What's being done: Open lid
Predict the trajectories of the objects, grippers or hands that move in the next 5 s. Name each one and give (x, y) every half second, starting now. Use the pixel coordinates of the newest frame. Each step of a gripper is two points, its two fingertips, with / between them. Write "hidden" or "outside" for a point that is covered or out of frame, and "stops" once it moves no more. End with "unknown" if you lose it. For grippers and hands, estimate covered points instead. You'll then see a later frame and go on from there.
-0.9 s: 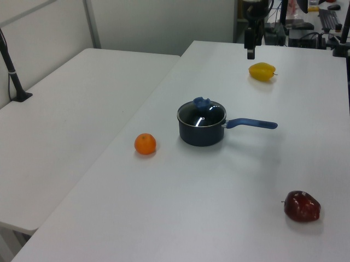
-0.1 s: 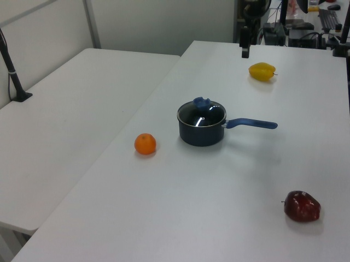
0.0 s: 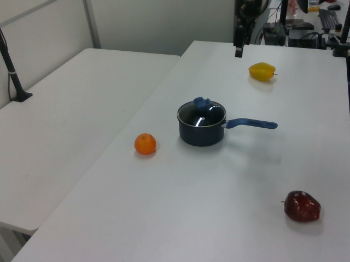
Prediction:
glass lid with blue knob: (201, 112) (201, 112) (201, 112) (201, 112) (201, 112) (202, 112) (214, 95) (241, 82) (233, 90) (219, 93) (215, 96)
gripper: (247, 45)/(240, 57) (226, 61)/(218, 73) (208, 91)/(200, 104) (207, 95)/(199, 107) (206, 99)/(199, 109) (205, 101)/(200, 109) (216, 82)/(210, 89) (244, 70)/(239, 77) (237, 80)/(232, 87) (224, 83)/(218, 90) (218, 85)/(212, 92)

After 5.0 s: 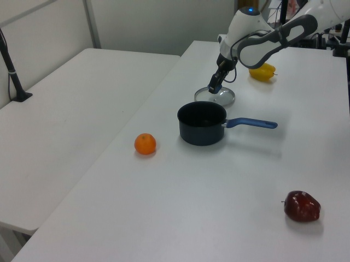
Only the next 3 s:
gripper: (218, 85)/(212, 92) (219, 82)/(210, 92) (233, 66)/(223, 76) (261, 45)/(252, 56) (266, 42)/(258, 53) stops

